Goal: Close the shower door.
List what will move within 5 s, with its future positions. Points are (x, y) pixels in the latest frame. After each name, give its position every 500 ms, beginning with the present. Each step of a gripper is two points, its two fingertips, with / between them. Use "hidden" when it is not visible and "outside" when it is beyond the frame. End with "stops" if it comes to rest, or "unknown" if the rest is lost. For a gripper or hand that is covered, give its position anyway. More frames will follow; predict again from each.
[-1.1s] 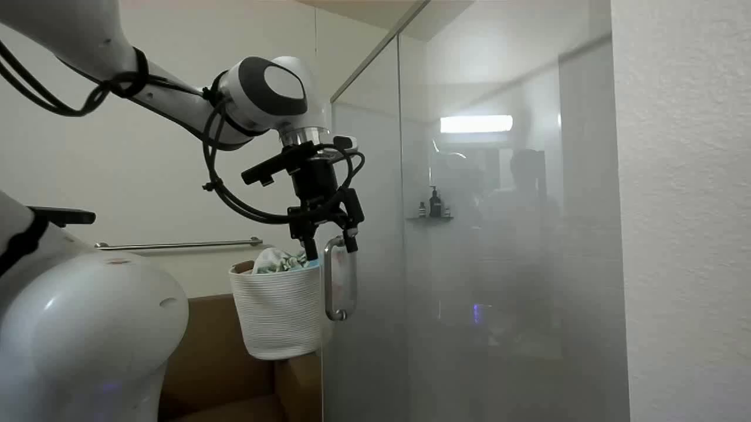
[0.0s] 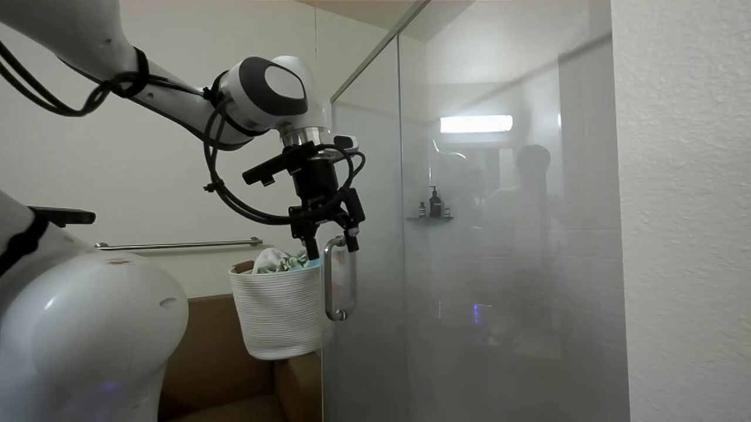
gripper: (353, 251)/(317, 259) (370, 253)/(335, 259) (385, 238)/(354, 247) (386, 220)/(361, 228) (394, 212)/(372, 217) (400, 219)/(380, 223) (401, 226)/(382, 227) (399, 227)/(381, 227) stops

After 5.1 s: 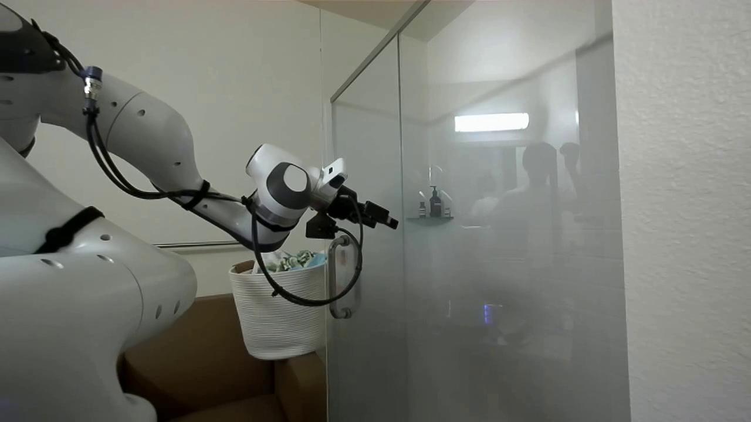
glass shower door: (473, 211) (475, 211) (478, 211) (482, 211) (486, 211) (492, 211) (499, 212) (506, 212) stops
gripper: (395, 226)/(377, 226) (401, 228)/(384, 228) (410, 231)/(393, 230) (419, 233)/(403, 232) (429, 238)/(413, 238) (429, 239)/(413, 238) (434, 241)/(419, 241) (437, 244)/(422, 244) (437, 244)/(422, 245) (423, 266)/(406, 268) (401, 286)/(381, 288)

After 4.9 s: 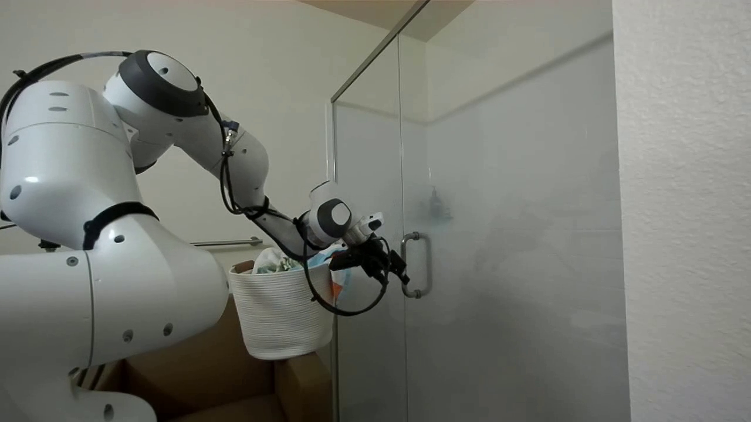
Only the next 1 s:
gripper: (407, 282)/(388, 284) (385, 293)/(363, 294) (374, 298)/(349, 298)

